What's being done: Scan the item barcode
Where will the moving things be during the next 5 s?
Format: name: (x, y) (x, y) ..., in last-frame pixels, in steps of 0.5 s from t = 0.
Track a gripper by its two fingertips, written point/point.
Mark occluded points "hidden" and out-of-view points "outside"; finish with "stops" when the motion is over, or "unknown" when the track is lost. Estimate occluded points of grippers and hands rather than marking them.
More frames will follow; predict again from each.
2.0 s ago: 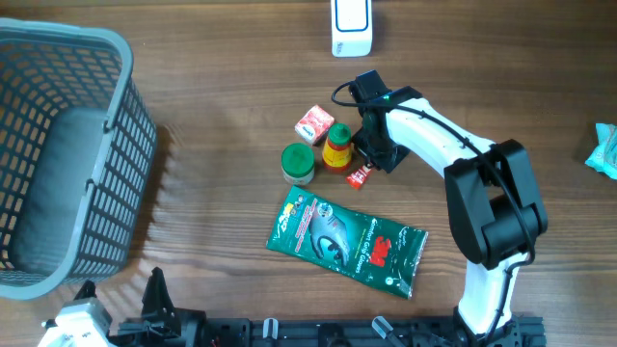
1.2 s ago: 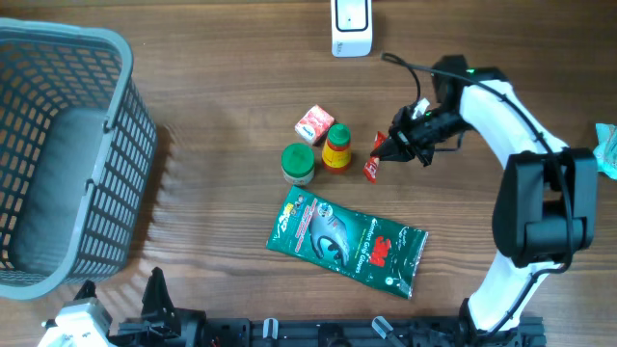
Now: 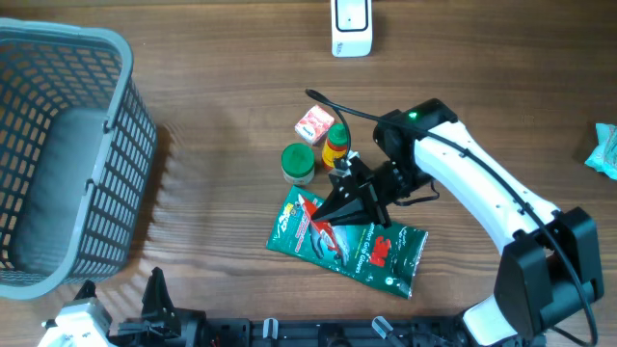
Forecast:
red stick sachet: (319, 223) (319, 216) (393, 172) (401, 90) (383, 33) (367, 19) (371, 28) (370, 21) (455, 55) (578, 101) (589, 116)
robot's right gripper: (314, 221)/(315, 222) (317, 216)/(318, 217) (388, 170)/(389, 171) (405, 81)/(406, 83) (391, 20)/(391, 21) (373, 12)/(373, 13) (379, 23)/(379, 24) (377, 19)/(376, 20) (469, 42)/(469, 44) (612, 113)/(614, 136) (574, 65)/(589, 119)

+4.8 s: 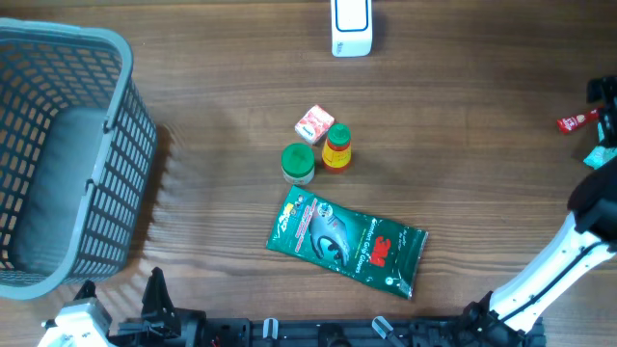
red sauce bottle with yellow label and green cap: (337, 149) (337, 149) (337, 149) (337, 149) (337, 149) (337, 149) (337, 149) (337, 149) (336, 148) (332, 140) (328, 133)
robot's right gripper: (592, 101)/(604, 143) (496, 51)/(521, 101) (400, 63)/(435, 103) (404, 64)/(440, 101) (410, 98)/(457, 124) (463, 154)/(481, 210) (363, 132)/(405, 141) (342, 153)/(383, 134) (328, 164)/(361, 137) (330, 157)/(351, 139) (325, 159)/(351, 135)

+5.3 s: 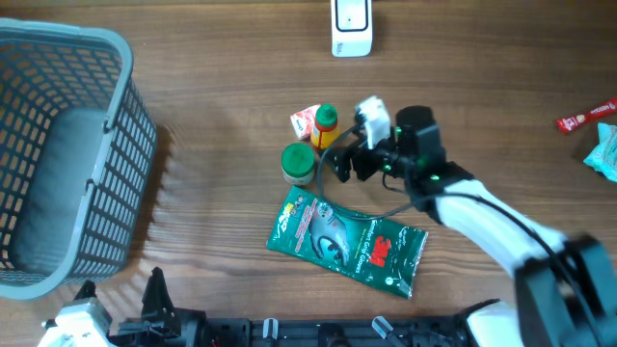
red sauce bottle with yellow label and green cap: (326, 131) (326, 131) (326, 131) (326, 131) (324, 132) (326, 142) (356, 163) (359, 169) (362, 167) stops
robot's right gripper: (322, 149)/(354, 129) (382, 112)/(391, 149) (353, 113)/(348, 158) (331, 102)/(330, 148) (317, 115)/(319, 149) (316, 122)/(322, 143) (369, 134)/(392, 149) (364, 145)/(396, 161) (353, 159)/(383, 173) (359, 170)/(379, 179) (350, 156)/(369, 160)

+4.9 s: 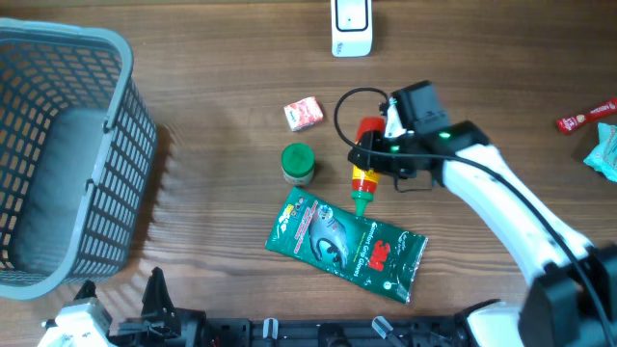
red stick sachet: (589, 116) (589, 116) (589, 116) (589, 116) (589, 116) (589, 116) (589, 116) (589, 116) (589, 116) hidden (608, 111)
red sauce bottle with yellow label and green cap: (366, 162) (351, 163) (344, 155) (343, 147) (340, 136) (354, 115) (364, 67) (382, 38) (460, 64) (571, 115) (609, 146)
light teal packet: (607, 151) (607, 151) (607, 151) (607, 151) (607, 151) (607, 151) (607, 151) (607, 151) (607, 151) (607, 151) (611, 178)
robot's right gripper: (352, 157)/(372, 162) (331, 163)/(330, 160) (332, 147)/(328, 153) (328, 132)/(330, 155) (327, 128)/(328, 146) (342, 107)/(358, 114) (347, 61)/(365, 70) (340, 17)/(358, 27) (403, 32)/(419, 45) (576, 103)/(591, 121) (603, 116)/outside

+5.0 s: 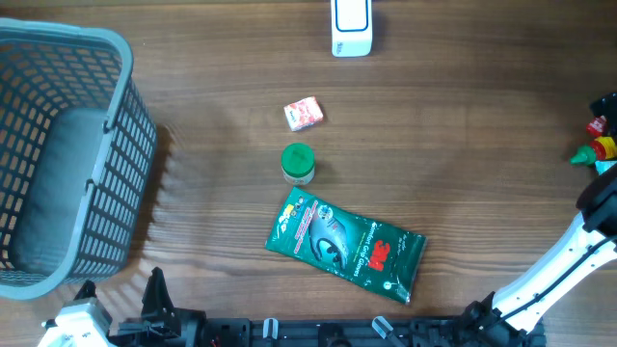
small jar with green lid: (298, 164) (298, 164) (298, 164) (298, 164) (300, 166) (313, 168) (324, 169) (321, 165) stops
robot's right gripper: (603, 116)/outside (564, 41)/(578, 92) (340, 76)/(376, 114) (281, 142)/(321, 167) (287, 156)/(315, 167) (314, 173)/(350, 144) (311, 128)/(339, 165) (316, 156)/(325, 195) (306, 157)/(331, 173) (289, 142)/(335, 147) (302, 132)/(345, 153)

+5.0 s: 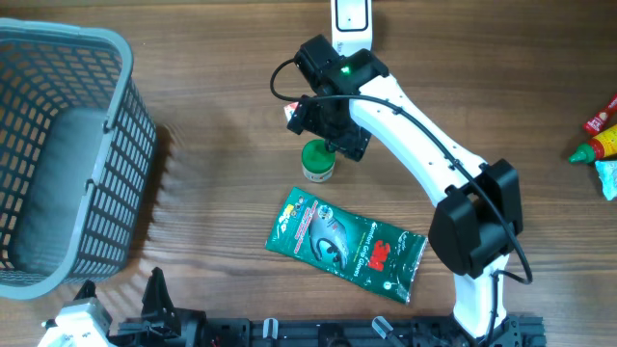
small jar with green lid: (318, 162) (318, 162) (318, 164) (317, 173) (348, 175) (368, 222) (353, 176) (378, 83) (370, 26) (358, 14) (418, 49)
robot's right gripper: (302, 132)/(345, 153) (296, 151)/(336, 170) (301, 159)/(332, 175) (303, 171)/(329, 182) (326, 174)/(356, 185) (345, 217)/(374, 228) (333, 165)/(356, 175) (383, 58)/(408, 74) (354, 24)/(385, 27) (342, 2)/(371, 4) outside/(435, 6)

